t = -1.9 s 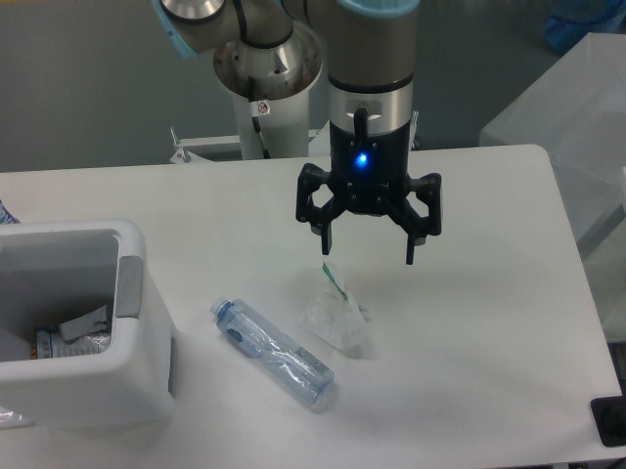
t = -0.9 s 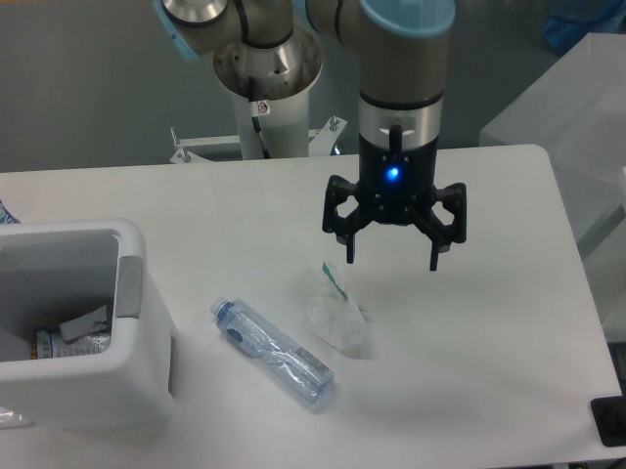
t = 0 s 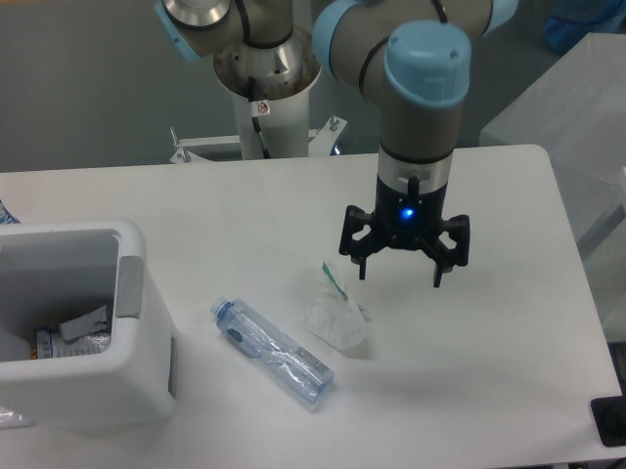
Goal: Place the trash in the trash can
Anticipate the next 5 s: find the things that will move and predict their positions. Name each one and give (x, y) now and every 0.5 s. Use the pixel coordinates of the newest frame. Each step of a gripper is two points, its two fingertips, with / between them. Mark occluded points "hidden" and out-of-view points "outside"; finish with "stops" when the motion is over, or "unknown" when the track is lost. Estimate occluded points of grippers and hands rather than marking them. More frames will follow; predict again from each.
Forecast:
crumpled white plastic wrapper: (336, 314) (336, 314) (336, 314) (336, 314) (338, 314) (341, 316) (352, 326) (361, 341) (324, 362) (189, 324) (55, 284)
gripper: (436, 282)/(368, 276) (409, 287)/(348, 276) (382, 304)/(328, 294) (373, 319)/(319, 310) (378, 325)/(326, 317) (363, 327)/(339, 323) (356, 328)/(348, 327) (352, 335)/(344, 334) (336, 358)/(326, 357) (201, 306)/(189, 304) outside

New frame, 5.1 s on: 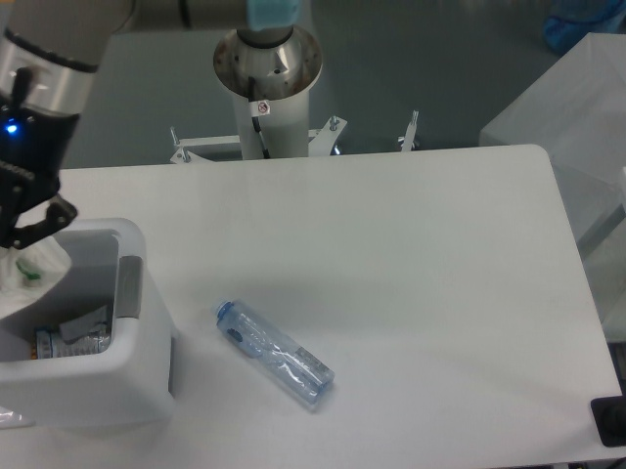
crumpled white plastic wrapper: (27, 276) (47, 294) (76, 321) stops
gripper: outside outside (61, 287)/outside (272, 322)/(195, 322) (326, 356)/(268, 374) (348, 362)/(302, 393) (351, 367)/(309, 400) (341, 371)/(299, 404) (332, 374)/(291, 405) (328, 376)/(294, 402) (326, 379)/(296, 401)

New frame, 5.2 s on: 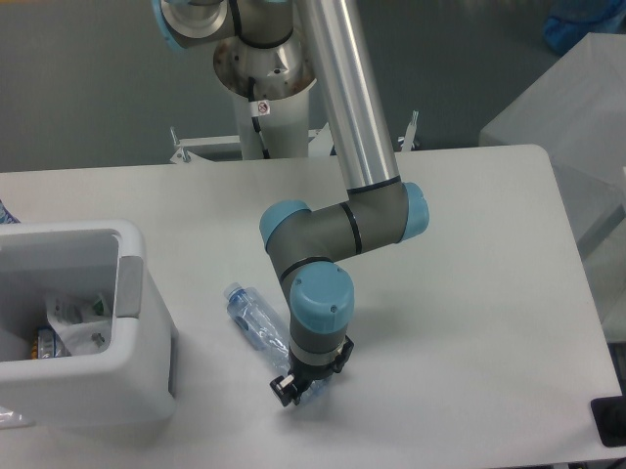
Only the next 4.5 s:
crumpled white plastic wrapper: (79, 324) (79, 324) (79, 324) (79, 324) (79, 324) hidden (71, 327) (62, 329) stops
clear plastic bottle: (277, 345) (291, 349) (317, 358) (242, 334) (167, 311) (47, 313) (58, 316) (100, 316) stops
gripper: (326, 380)/(297, 401) (327, 381)/(297, 402) (376, 398)/(338, 423) (353, 369)/(294, 391) (221, 339)/(142, 351) (60, 347)/outside (56, 354)/outside (74, 348)/outside (194, 351)/(104, 367) (301, 342)/(209, 363)

